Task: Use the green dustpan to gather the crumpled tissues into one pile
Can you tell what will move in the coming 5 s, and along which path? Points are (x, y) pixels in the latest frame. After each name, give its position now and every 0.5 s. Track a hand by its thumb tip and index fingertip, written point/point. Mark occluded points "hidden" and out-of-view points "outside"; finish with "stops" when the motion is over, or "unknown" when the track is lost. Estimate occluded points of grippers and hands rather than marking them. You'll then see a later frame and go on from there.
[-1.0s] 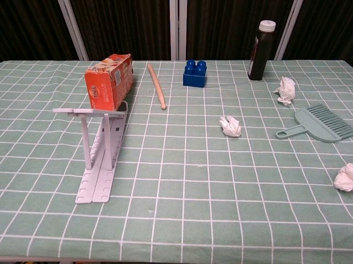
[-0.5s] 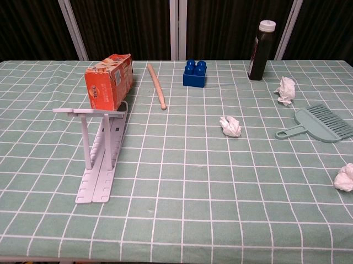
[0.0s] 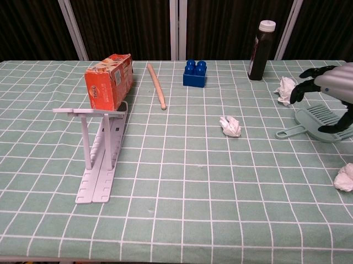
green hand brush: (320, 124) (320, 124) (320, 124) (323, 117) (331, 90) (287, 92) (251, 109) (296, 91) hidden (342, 148) (266, 118)
crumpled white tissue: (286, 91) (286, 91) (286, 91) (286, 91) (285, 91) (282, 94) (235, 117) stops
crumpled white tissue: (346, 178) (346, 178) (346, 178) (346, 178) (346, 178) (346, 178) (346, 178) (346, 178) (346, 178) (332, 171) (259, 137)
five-fingered robot hand: (319, 129)/(292, 102) (299, 137)/(280, 120) (296, 140)/(282, 126) (296, 128)/(286, 118) (307, 90)/(299, 79) (269, 80)/(261, 69) (236, 91)/(226, 78) (293, 63)/(283, 48) outside (330, 119)/(326, 106) (253, 90)/(255, 79)

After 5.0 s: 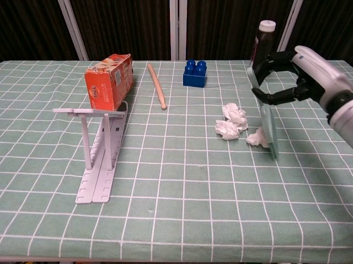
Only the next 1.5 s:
green hand brush: (266, 118) (270, 97) (336, 101) (339, 119)
crumpled white tissue: (235, 117) (229, 112) stops
crumpled white tissue: (227, 130) (215, 129) stops
crumpled white tissue: (259, 137) (241, 128) stops
five-fingered robot hand: (253, 90)/(255, 79) (254, 74)/(254, 62) (315, 95)/(307, 81) (324, 121)/(307, 108)

